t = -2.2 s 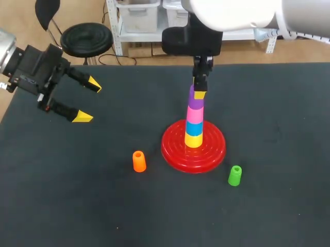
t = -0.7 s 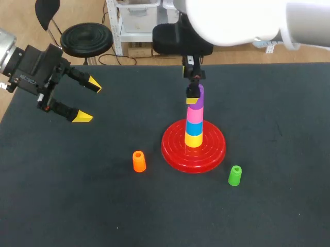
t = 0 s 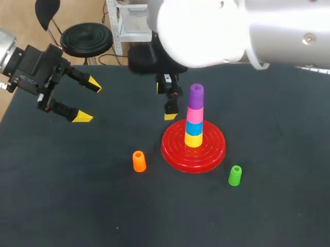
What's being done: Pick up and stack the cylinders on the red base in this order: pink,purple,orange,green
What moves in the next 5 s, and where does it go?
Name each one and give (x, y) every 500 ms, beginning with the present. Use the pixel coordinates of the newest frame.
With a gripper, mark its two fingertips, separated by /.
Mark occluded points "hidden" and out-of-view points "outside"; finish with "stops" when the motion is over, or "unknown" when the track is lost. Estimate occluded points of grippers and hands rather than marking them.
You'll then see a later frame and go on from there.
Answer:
robot's right gripper: (169, 117)/(162, 93) (161, 131)/(154, 108) (156, 144)/(147, 122) (151, 149)/(143, 128) (149, 159)/(141, 137) (148, 162)/(140, 138) (144, 169)/(137, 144) (144, 168)/(136, 143) (142, 169)/(134, 145) stops

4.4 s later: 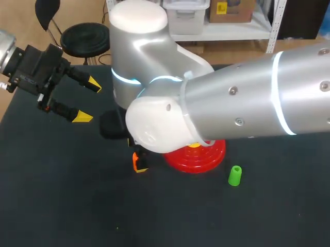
orange cylinder: (139, 162) (139, 162) (139, 162) (139, 161) (141, 153) (152, 123) (162, 93) (174, 73) (187, 64) (194, 70) (196, 75)
robot's right gripper: (141, 170)/(133, 145) (140, 170)/(132, 146) (141, 170)/(133, 145) (140, 164)/(137, 153) (141, 161)/(138, 152) (151, 136)/(149, 128) (163, 95)/(161, 85) (171, 67)/(170, 57) (188, 65)/(188, 56) (196, 73)/(195, 64) (198, 78)/(197, 70)

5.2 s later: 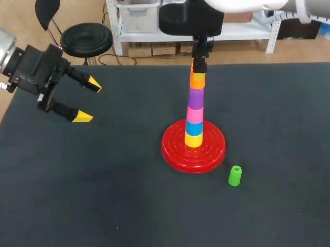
robot's right gripper: (198, 78)/(197, 70) (198, 81)/(197, 72) (197, 81)/(196, 73) (196, 82)/(195, 73) (198, 82)/(197, 74) (199, 85)/(199, 76) (198, 83)/(197, 74) (199, 88)/(198, 63) (220, 94)/(224, 68) (231, 129)/(239, 102) (234, 150)/(241, 120)

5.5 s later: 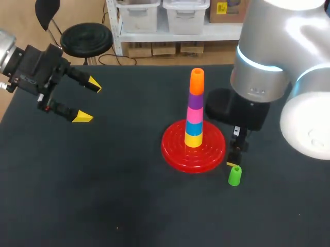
green cylinder: (235, 175) (235, 175) (235, 175) (235, 175) (235, 175) (235, 175) (235, 175) (235, 176) (235, 166) (233, 135) (226, 94)
robot's right gripper: (233, 163)/(239, 135) (229, 171)/(235, 145) (230, 174)/(235, 148) (230, 180)/(236, 155) (232, 184)/(238, 159) (231, 187)/(238, 161) (231, 187)/(238, 161) (234, 178)/(236, 170) (235, 175)/(236, 167) (234, 138)/(236, 129) (233, 93)/(235, 83)

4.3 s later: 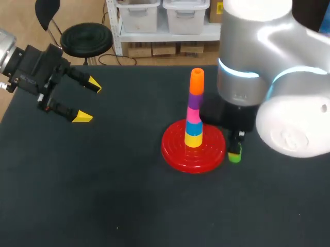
green cylinder: (236, 152) (229, 111) (222, 70) (209, 50) (202, 53) (200, 58) (199, 61) stops
robot's right gripper: (234, 156)/(236, 148) (231, 109)/(233, 100) (224, 71)/(225, 61) (206, 51)/(207, 41) (202, 50)/(203, 41) (198, 62)/(199, 53) stops

